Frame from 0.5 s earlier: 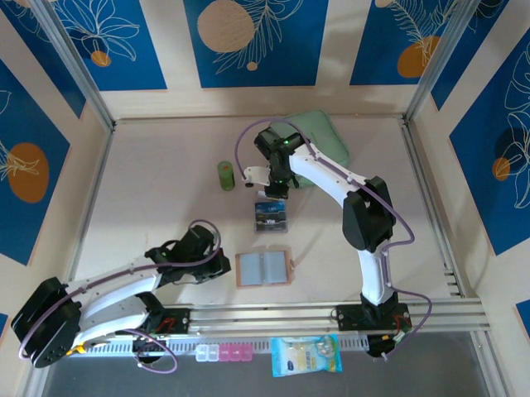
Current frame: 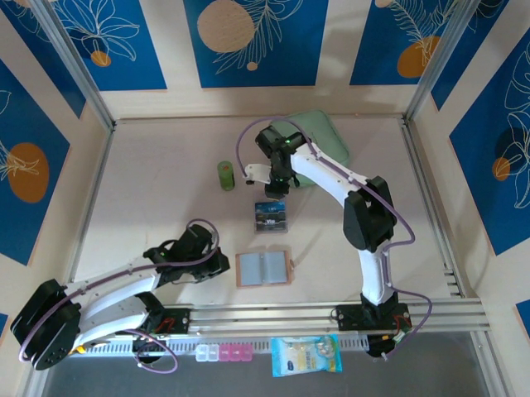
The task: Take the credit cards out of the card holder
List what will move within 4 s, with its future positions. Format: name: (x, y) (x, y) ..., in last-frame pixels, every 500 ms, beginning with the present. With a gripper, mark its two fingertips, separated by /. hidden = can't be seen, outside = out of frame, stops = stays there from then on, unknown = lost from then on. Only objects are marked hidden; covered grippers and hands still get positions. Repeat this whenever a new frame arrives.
robot's left gripper: (227, 266)/(228, 266) (208, 260)/(229, 251) (182, 242)/(209, 232) (157, 211)/(187, 207) (152, 201)/(181, 202) (153, 190)/(182, 190) (157, 189)/(185, 190) (160, 186)/(189, 189) (160, 186)/(189, 189)
robot's right gripper: (274, 195)/(275, 188) (282, 211)/(291, 184) (305, 214)/(325, 195) (329, 200)/(356, 195) (333, 185)/(360, 183) (338, 184)/(364, 184) stops

